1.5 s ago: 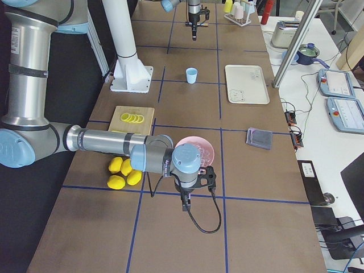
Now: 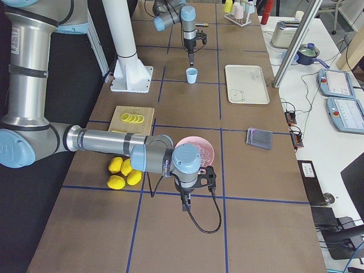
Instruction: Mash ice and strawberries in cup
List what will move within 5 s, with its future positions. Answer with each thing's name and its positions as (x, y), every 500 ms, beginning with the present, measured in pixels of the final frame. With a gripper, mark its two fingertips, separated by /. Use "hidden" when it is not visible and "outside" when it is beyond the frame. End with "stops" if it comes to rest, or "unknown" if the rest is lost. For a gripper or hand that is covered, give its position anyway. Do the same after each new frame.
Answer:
metal muddler with black tip: (197, 24) (197, 24) (197, 24) (197, 24) (197, 24) (197, 24) (197, 24) (197, 24) (197, 24) (198, 23) (205, 23)
robot's left gripper: (191, 59)/(192, 66) (197, 40)/(195, 47) (206, 13)/(204, 19) outside outside (202, 4)/(201, 8) (201, 17)/(199, 22) (202, 21)/(200, 26) (202, 22)/(200, 27) (202, 25)/(201, 26) (208, 24)/(207, 25)

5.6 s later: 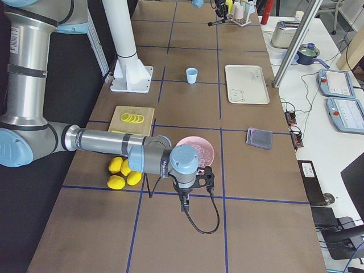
metal muddler with black tip: (220, 22) (216, 31) (212, 40) (206, 45) (200, 51) (194, 56) (191, 59) (190, 61) (190, 61) (196, 55) (198, 53)
robot's left gripper: (226, 22)/(224, 23) (226, 27)/(222, 28) (210, 38)/(206, 38) (199, 38)/(195, 39) (196, 47)/(192, 48) (196, 52)/(192, 53) (192, 55)/(188, 56) (192, 58)/(188, 59) (192, 57)/(188, 58) (198, 49)/(194, 51) (201, 45)/(197, 47)

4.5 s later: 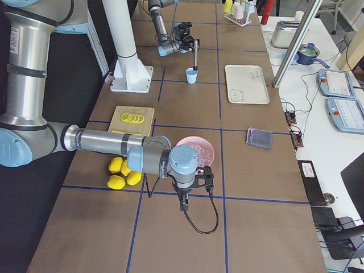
metal muddler with black tip: (196, 55) (197, 53) (199, 51) (203, 48) (212, 39) (217, 28) (214, 15) (209, 5) (203, 5) (198, 6) (197, 13)
robot's left gripper: (198, 50)/(194, 51) (201, 45)/(197, 47) (203, 48)/(199, 50) (207, 48)/(203, 50) (215, 40)/(212, 42) (221, 25)/(218, 28) (221, 14)/(219, 16) (212, 5)/(210, 7) (203, 4)/(203, 6) (202, 8)/(202, 10) (201, 18)/(201, 20)

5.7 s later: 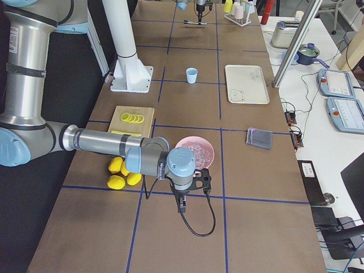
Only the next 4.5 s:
robot's left gripper: (199, 24)/(199, 26) (199, 24)/(199, 26) (201, 21)/(200, 26) (203, 11)/(201, 16) outside stops

